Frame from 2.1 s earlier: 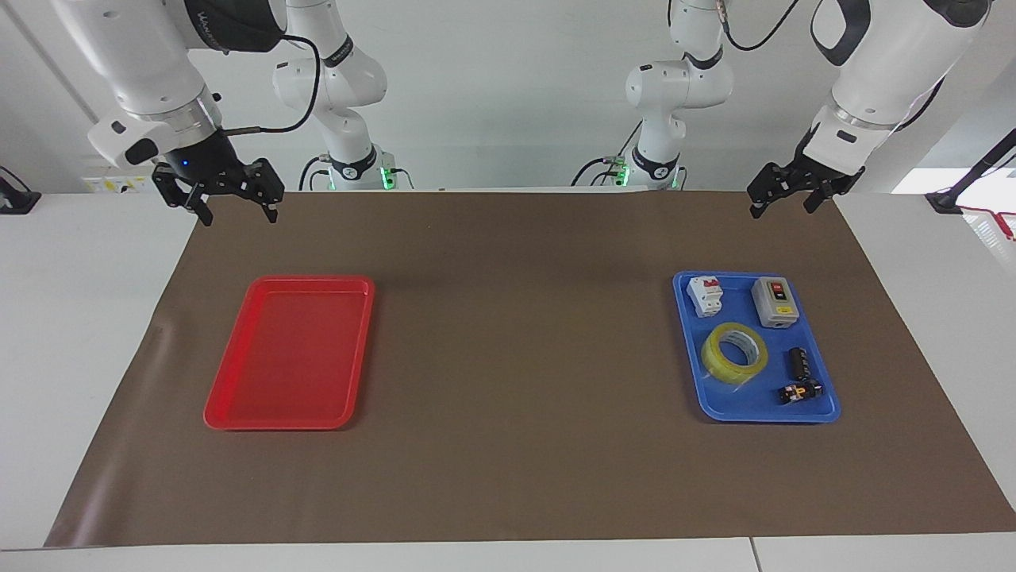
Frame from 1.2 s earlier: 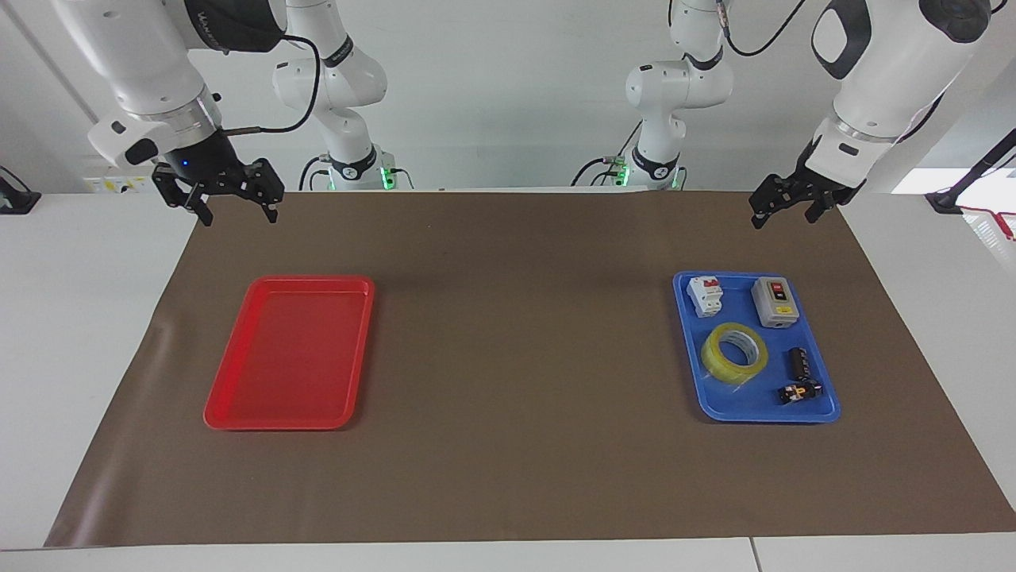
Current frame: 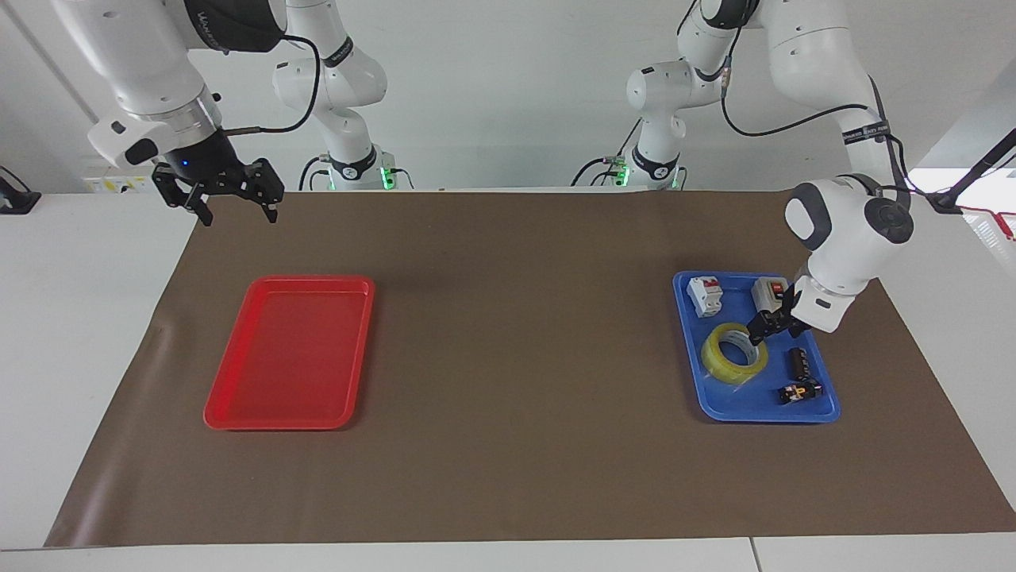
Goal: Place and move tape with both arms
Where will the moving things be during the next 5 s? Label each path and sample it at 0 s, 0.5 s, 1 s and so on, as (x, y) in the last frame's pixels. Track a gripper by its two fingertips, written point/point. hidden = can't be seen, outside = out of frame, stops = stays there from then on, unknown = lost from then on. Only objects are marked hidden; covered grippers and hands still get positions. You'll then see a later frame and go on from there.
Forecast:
yellow tape roll: (733, 353) (733, 353) (736, 346) (660, 344) (540, 347) (522, 349) stops
robot's left gripper: (756, 342)/(792, 335) (740, 349)/(774, 341) (751, 345)/(760, 343) (696, 326)/(705, 323) (545, 336)/(554, 332) (536, 343)/(545, 339) (573, 346)/(608, 325) (721, 280)/(765, 263) (764, 223)/(809, 213) stops
robot's right gripper: (210, 221)/(271, 219) (210, 221)/(271, 219) (210, 221)/(271, 219) (210, 221)/(271, 219) (211, 221)/(271, 219) (220, 224)/(279, 221) (283, 259)/(340, 251) (400, 310)/(451, 305) (473, 358)/(519, 352) (484, 360)/(526, 348) (484, 367)/(521, 353)

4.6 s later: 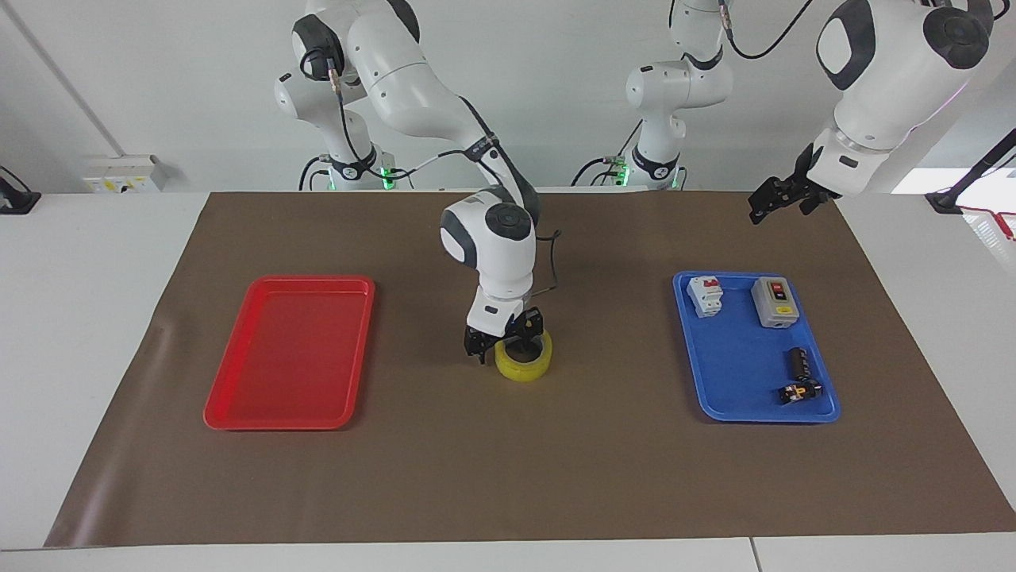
yellow tape roll: (522, 350) (525, 350) (485, 340) (362, 315) (303, 314) (292, 326) (291, 335) stops
robot's right gripper: (483, 362)/(524, 350) (488, 366)/(518, 355) (475, 356)/(485, 353) (315, 326)/(327, 323) (255, 341)/(266, 336) (266, 347)/(277, 342) (267, 354)/(277, 350) (250, 360)/(284, 349) (210, 318)/(267, 311) (190, 221)/(252, 219) (191, 201)/(253, 199)

